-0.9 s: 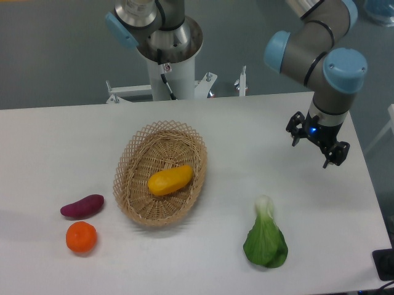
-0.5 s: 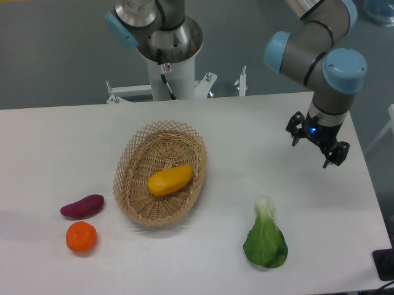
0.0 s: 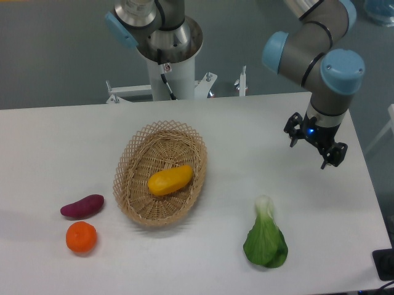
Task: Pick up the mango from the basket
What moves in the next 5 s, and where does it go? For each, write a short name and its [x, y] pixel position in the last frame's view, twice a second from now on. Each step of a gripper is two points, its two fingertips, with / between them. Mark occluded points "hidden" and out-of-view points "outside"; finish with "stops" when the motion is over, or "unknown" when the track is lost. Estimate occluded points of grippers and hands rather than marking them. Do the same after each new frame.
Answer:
yellow mango: [170, 180] [170, 180] [170, 180] [170, 180] [170, 180] [170, 180] [170, 180] [171, 179] [175, 179] [193, 182] [223, 184]
gripper: [324, 165]/[295, 145] [311, 172]/[280, 154] [277, 182]/[247, 164] [223, 190]/[196, 169] [185, 194]/[163, 171] [175, 192]/[155, 169] [174, 194]/[154, 171] [171, 189]/[161, 178] [172, 189]/[162, 178] [193, 193]/[181, 182] [226, 194]/[212, 185]

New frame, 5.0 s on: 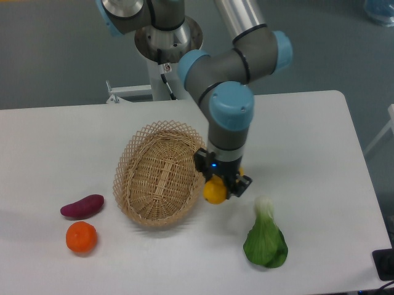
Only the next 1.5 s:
yellow mango: [223, 184] [253, 182] [275, 181] [282, 181]
gripper: [226, 194]/[212, 185] [262, 188]/[247, 180] [282, 188]/[266, 179] [292, 187]/[276, 178]

